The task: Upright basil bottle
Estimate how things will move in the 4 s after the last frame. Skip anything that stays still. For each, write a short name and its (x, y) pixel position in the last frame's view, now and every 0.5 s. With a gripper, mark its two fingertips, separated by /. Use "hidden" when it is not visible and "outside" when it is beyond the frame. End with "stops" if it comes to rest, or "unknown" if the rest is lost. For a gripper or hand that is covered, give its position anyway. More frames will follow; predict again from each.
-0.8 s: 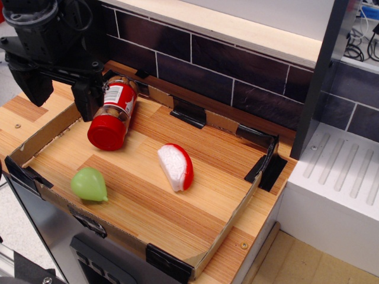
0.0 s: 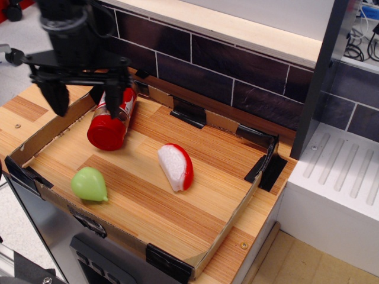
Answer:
red-capped basil bottle: (114, 114) (114, 114) (114, 114) (114, 113) (112, 115) (101, 108) (110, 117) (116, 121) (117, 121)
black robot gripper: (62, 115)/(114, 117) (71, 127)/(121, 129) (81, 139)/(129, 141) (82, 142)/(127, 143) (81, 143)/(126, 144) (67, 94)/(117, 96) (66, 72)/(113, 71) (61, 56)/(112, 56) (65, 33)/(122, 31)

